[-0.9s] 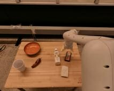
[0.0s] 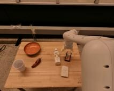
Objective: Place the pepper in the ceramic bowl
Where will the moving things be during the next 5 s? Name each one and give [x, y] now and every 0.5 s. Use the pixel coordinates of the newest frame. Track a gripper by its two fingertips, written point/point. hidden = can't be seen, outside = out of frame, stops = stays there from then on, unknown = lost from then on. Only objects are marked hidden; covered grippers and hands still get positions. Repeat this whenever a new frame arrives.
dark red pepper: [37, 63] [37, 63] [37, 63] [37, 63] [37, 63] [37, 63] [37, 63] [37, 63] [37, 63] [38, 64] [40, 62]
robot's right gripper: [61, 52]/[72, 52] [61, 52]/[72, 52] [61, 52]/[72, 52] [61, 52]/[72, 51] [56, 51]/[67, 49] [44, 57]/[55, 53] [36, 62]/[47, 58] [34, 63]/[45, 60] [33, 63]/[44, 59] [36, 63]/[43, 61] [40, 62]/[42, 62]

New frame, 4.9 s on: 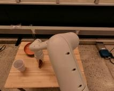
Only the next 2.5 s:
dark red pepper: [40, 64] [37, 57] [32, 52] [28, 50] hidden hidden
robot's right gripper: [40, 63]/[42, 62] [39, 57]/[40, 57] [31, 51]/[32, 50] [25, 49]/[31, 47] [25, 47]/[35, 43] [27, 46]/[36, 43]

